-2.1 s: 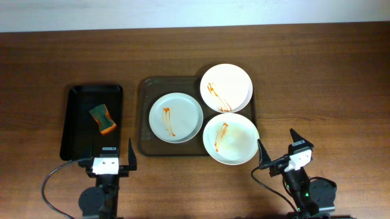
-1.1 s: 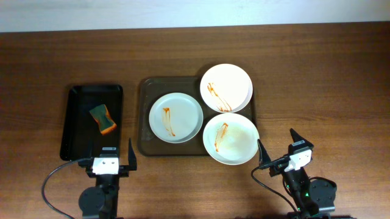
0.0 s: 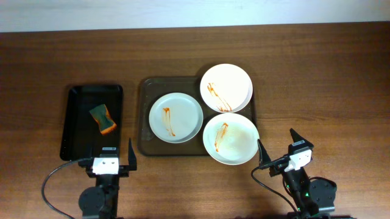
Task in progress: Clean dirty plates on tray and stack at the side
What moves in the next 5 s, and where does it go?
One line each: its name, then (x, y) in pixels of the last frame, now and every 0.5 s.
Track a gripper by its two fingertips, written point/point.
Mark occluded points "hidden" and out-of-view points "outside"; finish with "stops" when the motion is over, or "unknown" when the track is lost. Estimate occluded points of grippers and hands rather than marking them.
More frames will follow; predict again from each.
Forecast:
pale blue plate: (176, 117) (176, 117) (176, 117) (176, 117) (176, 117) (176, 117) (176, 117) (176, 117) (176, 117) (174, 117) (167, 116)
robot's left gripper: (95, 139)/(129, 139) (100, 138)/(134, 140) (98, 130)/(134, 134) (97, 130)/(134, 135) (103, 114)/(138, 120) (114, 119)/(146, 127) (105, 102)/(138, 105) (93, 102)/(125, 97) (82, 93)/(115, 88) (89, 99)/(119, 92) (92, 112)/(115, 103)
robot's right gripper: (260, 139)/(290, 130) (260, 139)/(290, 130) (260, 139)/(290, 130) (260, 139)/(290, 130) (260, 139)/(290, 130) (266, 135)/(298, 127) (265, 109)/(298, 98) (242, 81)/(263, 75) (197, 99)/(210, 100) (195, 115)/(201, 114) (191, 116)/(191, 116)

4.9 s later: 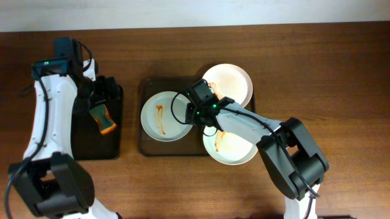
green and orange sponge: (103, 119) (104, 120) (133, 110) (153, 108) (161, 119) (154, 128) (159, 116) (150, 105) (138, 96) (126, 86) (123, 85)
pale blue plate: (167, 116) (166, 116) (166, 117) (166, 115) (167, 111) (167, 118) (165, 115) (168, 114) (172, 114) (177, 114) (181, 102)
robot's left gripper: (91, 105)/(119, 96) (95, 123)/(107, 118) (110, 103)/(110, 103) (155, 113)/(155, 113) (169, 126)/(169, 126) (149, 129)/(149, 129) (159, 106)/(159, 106) (164, 116)/(164, 116) (146, 107)/(146, 107) (122, 78)/(122, 78) (122, 78)/(122, 78)
robot's right gripper: (193, 116)/(193, 116) (191, 116)/(191, 116) (191, 116)/(191, 116) (191, 116)/(191, 116) (192, 115)/(192, 115) (184, 110)/(192, 111) (189, 112)/(189, 112) (185, 115)/(185, 115) (188, 118)/(188, 118) (201, 101)/(202, 101) (203, 88)/(203, 88)

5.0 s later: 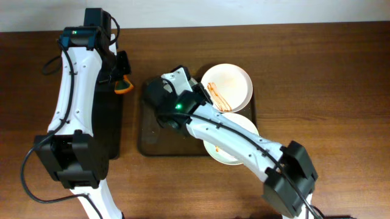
green and orange sponge: (123, 85) (123, 85) (127, 89) (135, 96) (142, 97) (142, 97) (149, 112) (155, 114) (162, 114) (144, 102) (126, 93)
pale blue plate: (180, 102) (188, 103) (223, 105) (281, 108) (296, 109) stops
cream plate: (231, 139) (231, 139) (231, 139) (231, 139) (229, 145) (177, 126) (171, 122) (171, 120) (171, 117) (171, 122) (172, 124)
robot's left gripper: (122, 77)/(122, 77) (122, 78)/(122, 78) (122, 77)/(122, 77) (134, 91)/(134, 91) (143, 90)/(143, 90) (143, 90)/(143, 90) (149, 107)/(149, 107) (161, 123)/(161, 123) (163, 112)/(163, 112) (172, 116)/(172, 116) (122, 86)/(122, 86)
robot's right gripper: (202, 90)/(202, 90) (191, 98)/(191, 98) (318, 105)/(318, 105) (254, 126)/(264, 129) (254, 150)/(258, 151) (199, 127)/(200, 128) (196, 124)/(197, 124) (195, 123)/(195, 123) (195, 122)/(195, 122) (195, 123)/(195, 123) (198, 128)/(198, 128)

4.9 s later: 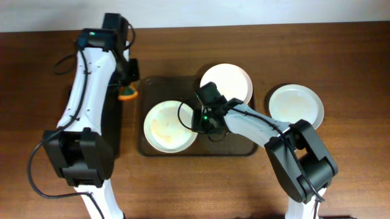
green and orange sponge: (128, 91) (115, 102) (107, 108) (108, 108) (108, 108) (108, 108) (108, 108) (114, 106) (152, 102) (166, 117) (167, 111)
cream plate: (171, 127) (177, 111) (192, 98) (250, 101) (299, 108) (296, 107) stops
pinkish white plate: (226, 88) (226, 88) (226, 88) (226, 88) (226, 88) (222, 94) (201, 112) (187, 113) (176, 113) (178, 110) (179, 109)
robot's left gripper: (129, 84)/(129, 84) (104, 101)/(104, 101) (105, 102)/(105, 102) (106, 102)/(106, 102) (106, 102)/(106, 102) (106, 102)/(106, 102) (106, 102)/(106, 102) (107, 102)/(107, 102) (160, 95)/(160, 95) (174, 123)/(174, 123) (168, 113)/(168, 113)
robot's right gripper: (196, 126)/(196, 126) (209, 101)/(209, 101) (199, 104)/(199, 103) (321, 97)/(321, 97) (289, 91)/(309, 98) (245, 96)/(249, 97) (212, 111)/(223, 112) (212, 113)/(212, 113) (200, 115)/(200, 115) stops

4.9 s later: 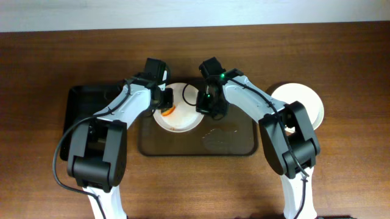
green and orange sponge: (167, 109) (167, 120) (150, 113) (121, 94) (121, 92) (116, 94) (102, 113) (97, 133) stops
pinkish white plate: (179, 108) (179, 113) (181, 109) (186, 100) (190, 99) (258, 93) (287, 101) (296, 108) stops
robot's left gripper: (165, 103)/(165, 103) (168, 106)/(168, 106) (143, 81)/(143, 81) (120, 91)/(120, 91) (120, 88)/(120, 88) (117, 90)/(117, 90) (107, 96)/(107, 96) (84, 134)/(110, 125) (64, 95)/(96, 83) stops
robot's right gripper: (202, 113)/(203, 113) (202, 114)/(202, 115) (201, 114)/(203, 115) (212, 96)/(212, 96) (206, 87)/(206, 87) (278, 91)/(278, 91) (303, 107)/(320, 118) (251, 98)/(272, 102) (269, 82)/(303, 79) (273, 103)/(308, 94) (287, 111)/(325, 98)

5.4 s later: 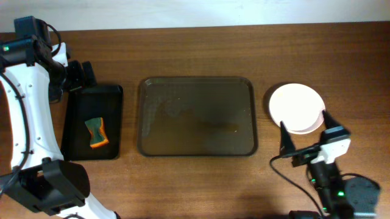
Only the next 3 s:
robot's left gripper: (64, 95)/(96, 83) (65, 95)/(97, 83) (60, 82)/(92, 70) (89, 129)/(126, 130) (94, 139)/(129, 139) stops
robot's right gripper: (282, 121)/(320, 111) (271, 135)/(303, 130) stops

